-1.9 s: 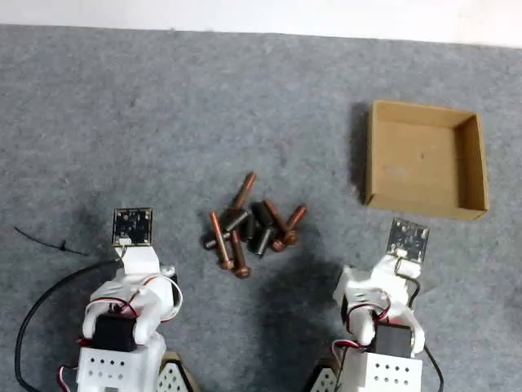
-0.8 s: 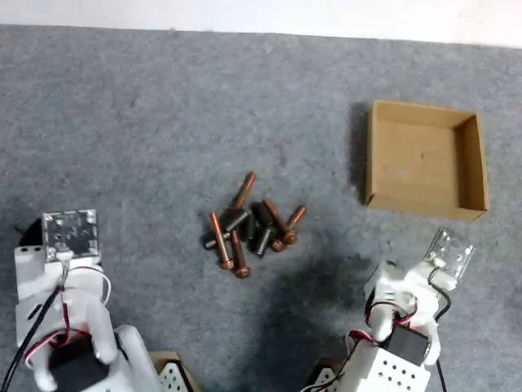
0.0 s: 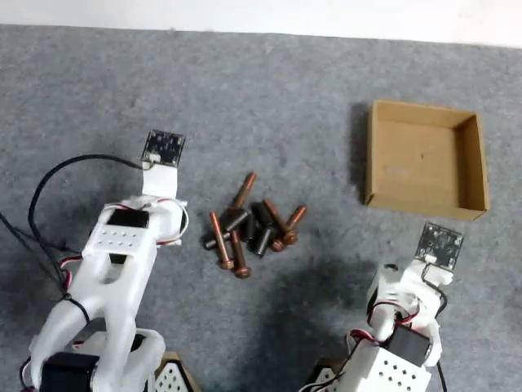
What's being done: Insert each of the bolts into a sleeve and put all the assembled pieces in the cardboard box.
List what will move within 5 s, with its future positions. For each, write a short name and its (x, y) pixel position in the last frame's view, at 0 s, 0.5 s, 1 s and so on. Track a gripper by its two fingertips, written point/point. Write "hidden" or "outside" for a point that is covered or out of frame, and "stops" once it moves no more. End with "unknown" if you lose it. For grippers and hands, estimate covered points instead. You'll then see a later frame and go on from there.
copper bolt: (239, 254) (239, 254) (239, 254) (240, 254) (242, 254) (251, 251) (266, 246) (272, 247) (267, 256) (263, 261) (263, 261)
black sleeve: (235, 220) (235, 220) hidden hidden hidden hidden hidden (237, 203) stops
black sleeve: (248, 227) (248, 227) hidden hidden hidden hidden hidden (254, 198) stops
black sleeve: (262, 215) (262, 215) hidden hidden hidden hidden hidden (272, 209) hidden hidden hidden
left gripper: (152, 225)/(160, 228) (145, 226)/(153, 228) (140, 224)/(148, 225) stops
right gripper: (388, 267)/(396, 269) (343, 245)/(357, 243) (243, 225)/(264, 220) (241, 223)/(264, 220) (242, 222)/(264, 220) (255, 224)/(276, 222) (274, 227)/(295, 224) (282, 232)/(304, 227) (274, 238)/(296, 231) (270, 240)/(293, 231) (274, 242)/(297, 234)

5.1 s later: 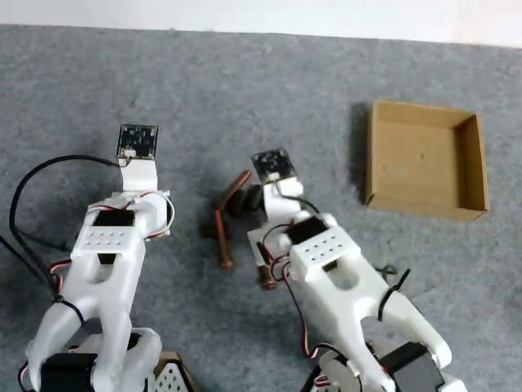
left gripper: (139, 224)/(148, 225) (139, 224)/(148, 225) (140, 224)/(148, 225) (140, 224)/(148, 225) (169, 232)/(184, 233) (206, 243)/(229, 244) (206, 243)/(223, 244) (206, 243)/(218, 243) (184, 238)/(194, 242) (162, 233)/(170, 241) (159, 220)/(165, 233)
right gripper: (275, 243)/(298, 235) (277, 244)/(301, 238) (279, 243)/(300, 238) (280, 242)/(299, 237) (293, 242)/(312, 238) (308, 242)/(327, 238) stops

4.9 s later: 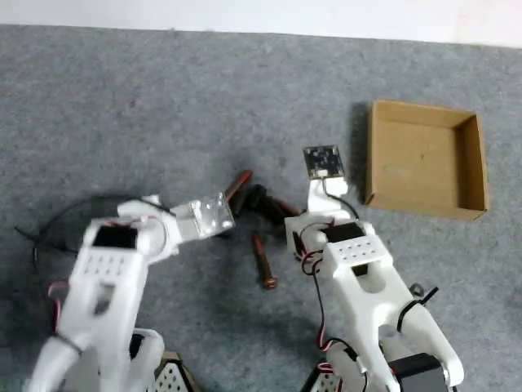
copper bolt: hidden (170, 225) (170, 225) (170, 225) (170, 225) (169, 224) (168, 219) (166, 218) (165, 225) (169, 215) (176, 196)
black sleeve: hidden hidden hidden hidden hidden hidden hidden hidden hidden (269, 233) (255, 228)
left gripper: (160, 223)/(163, 234) (153, 206)/(174, 231) (145, 204)/(201, 187) (158, 229)/(211, 205) (164, 241)/(202, 213) (159, 239)/(174, 210) (155, 234)/(162, 211) (153, 225)/(159, 210) (152, 224)/(160, 214) (153, 208)/(161, 200) (162, 188)/(171, 180)
right gripper: (308, 239)/(327, 236) (308, 243)/(327, 239) (308, 240)/(326, 237) (308, 241)/(327, 238) (308, 242)/(326, 238) (307, 243)/(325, 238) (307, 243)/(325, 238) (306, 243)/(325, 238) (292, 237)/(310, 230) (259, 233)/(275, 222) (244, 230)/(262, 218)

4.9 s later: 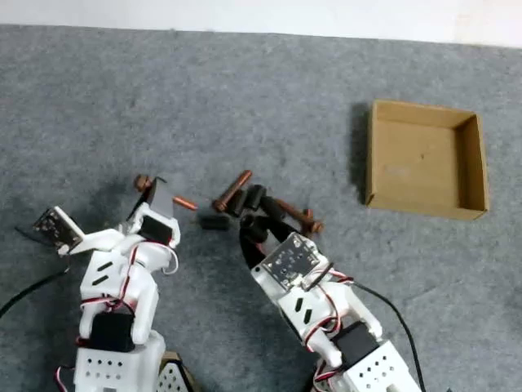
copper bolt: (166, 194) (217, 203) (220, 202) (224, 201) (229, 203) (240, 217) (258, 224) (281, 227) (315, 223) (374, 200) hidden
black sleeve: (254, 229) (259, 226) (260, 227) (261, 229) (262, 230) (262, 233) (271, 231) (285, 226) (313, 217) (376, 194) hidden
left gripper: (152, 186)/(161, 178) (205, 194)/(214, 186) (209, 192)/(219, 184) (212, 191)/(223, 183) (217, 193)/(228, 185) (228, 210)/(239, 202) (219, 212)/(236, 200) (197, 202)/(225, 185) (176, 193)/(207, 176) (165, 186)/(173, 189) (165, 186)/(173, 189)
right gripper: (243, 230)/(261, 218) (247, 228)/(265, 216) (248, 229)/(266, 216) (249, 230)/(267, 217) (250, 231)/(268, 218) (250, 236)/(268, 221) (259, 234)/(277, 217) (274, 227)/(293, 211) (301, 217)/(321, 204) (374, 187)/(393, 190) (410, 159)/(429, 165)

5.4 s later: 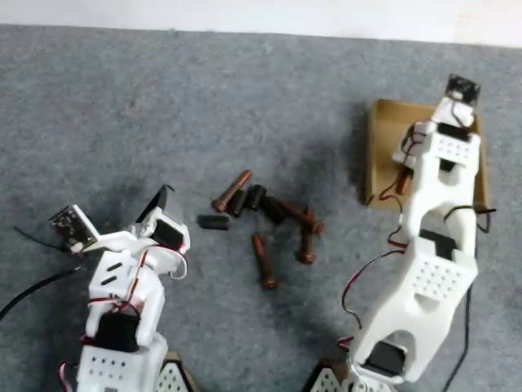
black sleeve: (272, 209) hidden hidden hidden hidden hidden hidden hidden hidden (291, 209) (297, 215)
left gripper: (165, 186)/(173, 189) (164, 182)/(172, 185) (163, 178)/(172, 180) (162, 176)/(171, 178) (162, 176)/(171, 178) (162, 176)/(171, 178) (162, 176)/(171, 178) (160, 175)/(169, 178) (157, 177)/(169, 178) (176, 189)/(206, 183) (192, 199)/(233, 202)
right gripper: (408, 157)/(430, 165) (347, 181)/(370, 181) (285, 206)/(309, 196) (252, 220)/(276, 206) (259, 218)/(284, 207) (262, 214)/(285, 205) (264, 211)/(283, 202) (269, 209)/(287, 201) (282, 214)/(300, 206) (281, 215)/(300, 207) (287, 220)/(306, 213)

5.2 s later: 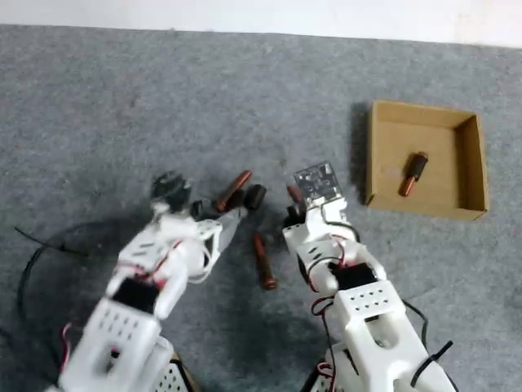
copper bolt: (232, 191) (232, 191) (232, 191) (232, 191) (231, 195) (201, 196) (168, 228) (159, 247) stops
black sleeve: hidden (214, 222) (214, 222) (214, 222) (214, 223) (213, 230) (212, 234) stops
left gripper: (198, 203)/(244, 210) (198, 200)/(237, 207) (206, 194)/(233, 208) (212, 190)/(229, 207) (217, 194)/(227, 206) (188, 195)/(194, 206) (155, 222)/(155, 233) (141, 234)/(146, 249) (135, 232)/(148, 244) (135, 242)/(149, 235) (135, 249)/(150, 229)

